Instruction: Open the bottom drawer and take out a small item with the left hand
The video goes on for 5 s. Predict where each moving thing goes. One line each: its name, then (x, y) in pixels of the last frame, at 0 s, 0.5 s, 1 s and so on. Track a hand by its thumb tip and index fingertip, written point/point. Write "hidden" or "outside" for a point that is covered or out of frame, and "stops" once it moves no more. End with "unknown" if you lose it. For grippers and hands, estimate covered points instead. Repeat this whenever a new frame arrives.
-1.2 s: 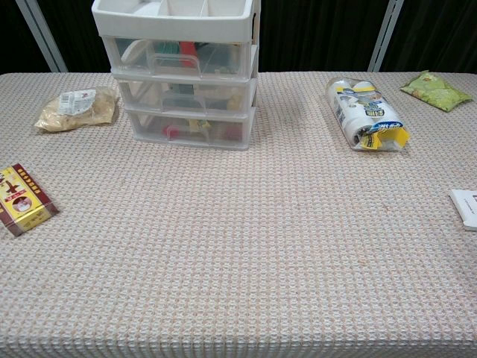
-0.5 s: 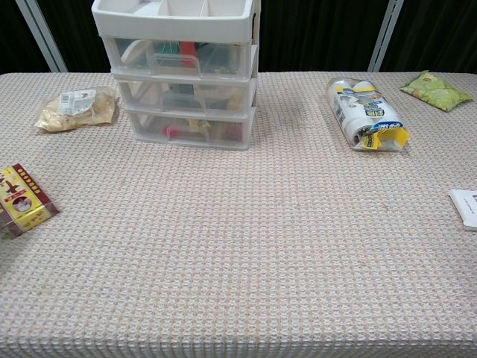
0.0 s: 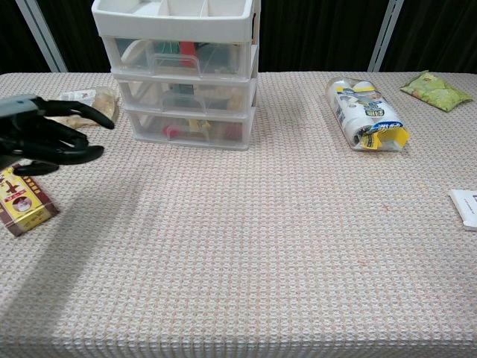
clear plastic drawer: (185, 94) (185, 94) (185, 94) (186, 94) (188, 97) (186, 102) (185, 104) (185, 105) (185, 111) (185, 120) (186, 125)
small dark green item: (180, 92) (180, 92) (180, 92) (182, 92) (184, 93) (181, 96) (180, 98) (179, 100) (179, 109) (179, 123) (181, 131)
black and silver robot hand: (101, 151)/(112, 126) (178, 131)/(175, 117) (194, 116)/(186, 108) (208, 109)/(202, 104) (209, 112)/(203, 108) (198, 126)/(195, 115) (178, 138)/(178, 110) (168, 126)/(176, 87) (171, 148)/(182, 115) (170, 159)/(187, 123) (168, 142)/(191, 104)

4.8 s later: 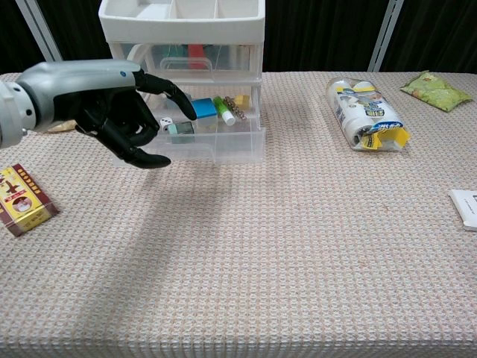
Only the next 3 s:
small dark green item: (181, 131) (181, 131) (181, 131) (181, 131) (183, 119) (201, 130) (227, 171)
black and silver robot hand: (168, 161)/(194, 118) (168, 113)/(188, 83) (177, 133)/(198, 108) (169, 139)/(192, 120) (174, 128)/(191, 110) (193, 140)/(210, 121) (213, 182)/(238, 160)

